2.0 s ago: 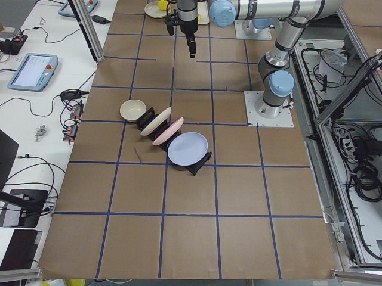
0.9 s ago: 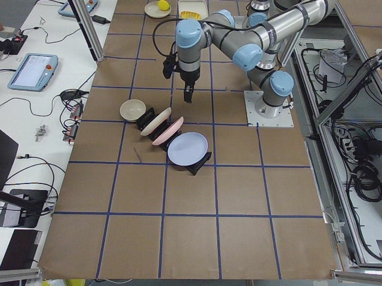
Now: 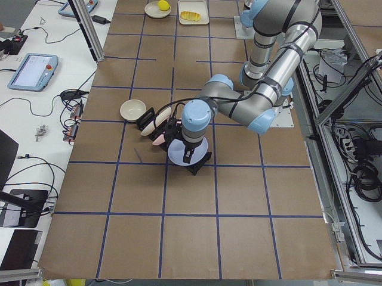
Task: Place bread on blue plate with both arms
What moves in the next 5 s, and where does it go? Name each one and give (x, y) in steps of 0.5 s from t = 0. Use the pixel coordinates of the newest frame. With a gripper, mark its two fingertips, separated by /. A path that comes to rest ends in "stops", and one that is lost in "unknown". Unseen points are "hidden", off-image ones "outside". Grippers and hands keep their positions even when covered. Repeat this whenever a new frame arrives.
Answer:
blue plate: (187, 149) (187, 149) (187, 149) (187, 149) (187, 149) (188, 148) (189, 146) (190, 145) (199, 130) (200, 105) (190, 71)
robot's left gripper: (188, 157)/(194, 137) (173, 169)/(179, 151) (165, 169)/(171, 152) (167, 169)/(172, 152) (171, 172)/(176, 155) (175, 174)/(179, 160) (178, 169)/(179, 166) (180, 161)/(180, 160) (189, 147)/(189, 146) (199, 126)/(199, 125) (184, 86)/(184, 85)
robot's right gripper: outside outside outside (188, 2)/outside (186, 9)/(191, 3) (185, 14)/(190, 8) (186, 17)/(191, 11) (188, 19)/(193, 13) (187, 18)/(192, 12) (188, 17)/(189, 15) (183, 9)/(184, 8)

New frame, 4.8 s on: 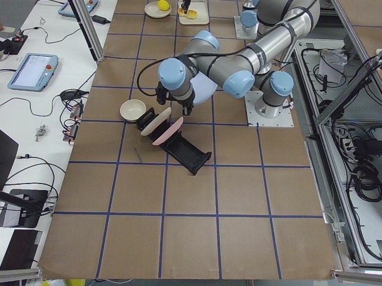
blue plate: (198, 89) (181, 51) (174, 36) (176, 36) (180, 41) (182, 50) (183, 60) stops
yellow bread: (187, 13) hidden hidden hidden (168, 12) hidden hidden (173, 43) (178, 50) (181, 55) (182, 59)
robot's left gripper: (192, 107)/(192, 106) (178, 66)/(178, 65) (173, 45)/(173, 45) (177, 47)/(177, 46) (178, 52)/(178, 52) (177, 60)/(178, 51) (174, 66)/(175, 52) (175, 52)/(176, 39) (180, 47)/(181, 34) (183, 49)/(183, 36) (188, 49)/(187, 37)
robot's right gripper: (187, 14)/(187, 13) (181, 4)/(181, 3) outside (170, 6)/(170, 5) (168, 16)/(168, 15) (168, 22)/(168, 21) (171, 32)/(170, 31) (171, 47)/(171, 46) (176, 53)/(175, 52) (181, 55)/(181, 54) (182, 56)/(180, 51)

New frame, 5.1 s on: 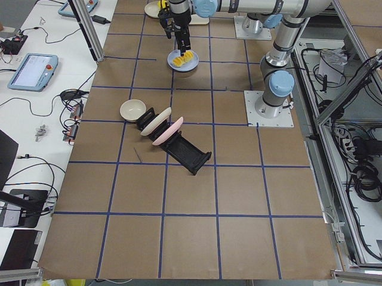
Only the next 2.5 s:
robot's right gripper: (182, 56)/(180, 50) (179, 44)/(176, 34) (167, 16)/(165, 4) outside outside outside

